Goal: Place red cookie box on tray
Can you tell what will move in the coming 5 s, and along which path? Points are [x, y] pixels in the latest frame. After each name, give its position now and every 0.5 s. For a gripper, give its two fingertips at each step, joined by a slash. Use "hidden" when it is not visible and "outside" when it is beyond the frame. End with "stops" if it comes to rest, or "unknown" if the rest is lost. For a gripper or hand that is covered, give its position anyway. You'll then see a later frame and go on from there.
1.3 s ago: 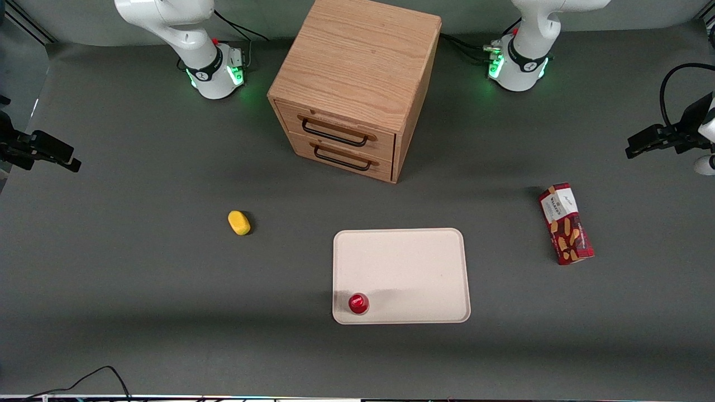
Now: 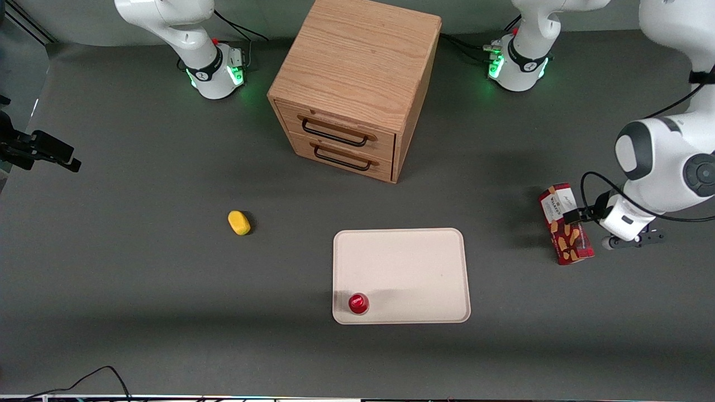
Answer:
red cookie box: [566, 224] [566, 224] [563, 221] [576, 204] [546, 207] [470, 241] [445, 261] [440, 266] stops
gripper: [567, 222]/[599, 217] [558, 232]/[583, 228] [565, 228]/[567, 227] [581, 203]/[583, 203] [554, 211]/[557, 210] [470, 250]/[473, 249] [452, 271]/[454, 270] [442, 272]/[444, 271] [434, 275]/[448, 270] [460, 254]/[494, 243] [540, 211]/[581, 204]

